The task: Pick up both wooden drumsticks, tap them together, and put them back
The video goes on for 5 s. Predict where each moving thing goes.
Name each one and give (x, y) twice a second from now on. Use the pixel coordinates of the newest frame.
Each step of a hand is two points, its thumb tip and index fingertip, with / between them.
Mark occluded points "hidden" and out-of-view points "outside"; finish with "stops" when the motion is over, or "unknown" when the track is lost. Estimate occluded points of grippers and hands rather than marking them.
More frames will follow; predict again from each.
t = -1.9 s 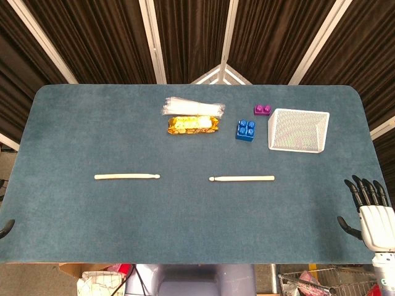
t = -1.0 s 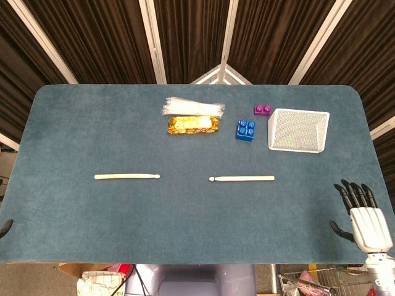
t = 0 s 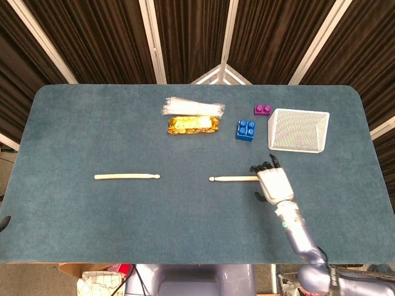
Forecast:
wooden drumstick: (242, 178) (242, 178) (242, 178) (241, 179) (241, 180) (241, 180) (238, 180) (237, 178) (249, 168) (272, 152) (286, 143)
left hand: (10, 216)/(0, 178) (9, 215)/(0, 176) (11, 215)/(2, 175) (12, 216)/(2, 176) (13, 216)/(5, 176) (15, 216)/(7, 176) (16, 216)/(8, 176) (17, 214)/(9, 174) (27, 204)/(23, 165) (64, 189)/(65, 157) (93, 181)/(95, 158)
right hand: (256, 193)/(251, 170) (249, 184)/(246, 169) (249, 183)/(247, 171) (249, 183)/(246, 173) (249, 184)/(246, 174) (248, 185)/(245, 174) (246, 186)/(243, 176) (245, 184)/(243, 175) (255, 174)/(255, 165) (275, 158)/(277, 149) (288, 149)/(291, 139)

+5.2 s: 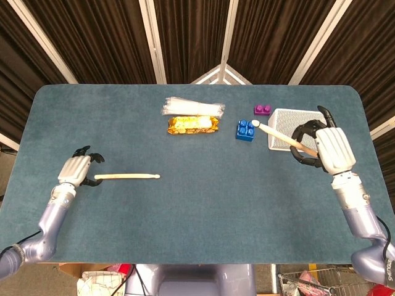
wooden drumstick: (127, 176) (127, 176) (127, 177) (127, 179) (126, 177) (127, 179) (125, 175) (126, 162) (131, 154) (150, 154) (171, 156)
wooden drumstick: (290, 141) (294, 141) (297, 142) (299, 142) (299, 144) (299, 143) (299, 143) (283, 140) (263, 135) (236, 137) (216, 143)
left hand: (102, 180)/(104, 161) (112, 182)/(114, 166) (118, 183)/(119, 174) (117, 183)/(118, 176) (115, 184)/(117, 176) (116, 186)/(118, 177) (115, 182)/(117, 174) (117, 170)/(118, 161) (123, 161)/(125, 152) (142, 160)/(143, 152) (161, 162)/(163, 153)
right hand: (291, 147)/(294, 138) (294, 147)/(297, 137) (297, 147)/(300, 137) (299, 147)/(301, 137) (298, 149)/(301, 139) (299, 148)/(302, 139) (299, 148)/(302, 139) (285, 146)/(287, 136) (266, 141)/(267, 132) (241, 143)/(242, 133) (223, 148)/(223, 138)

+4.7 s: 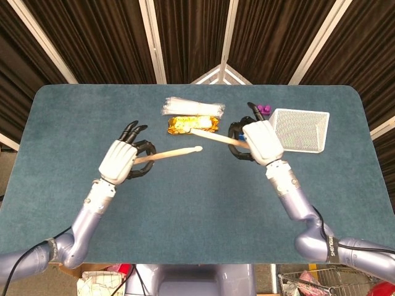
wooden drumstick: (162, 155) (177, 156) (183, 156) (171, 158) (142, 163) (124, 172) (130, 176) (127, 176) (128, 173) stops
wooden drumstick: (224, 139) (211, 145) (207, 147) (219, 144) (237, 152) (246, 168) (240, 177) (241, 174) (244, 173) (247, 172) (249, 172)
left hand: (152, 162)/(154, 153) (167, 162)/(169, 154) (173, 162)/(174, 154) (161, 164)/(163, 156) (132, 168)/(134, 160) (113, 176)/(117, 167) (118, 179)/(122, 171) (115, 179)/(120, 171) (110, 180)/(119, 163) (93, 172)/(103, 145) (69, 174)/(76, 142)
right hand: (230, 145)/(230, 135) (219, 151)/(219, 141) (216, 154)/(216, 143) (227, 151)/(228, 140) (244, 158)/(244, 148) (253, 172)/(251, 162) (249, 181)/(244, 171) (249, 178)/(245, 169) (252, 177)/(248, 167) (257, 176)/(252, 166) (268, 173)/(264, 151)

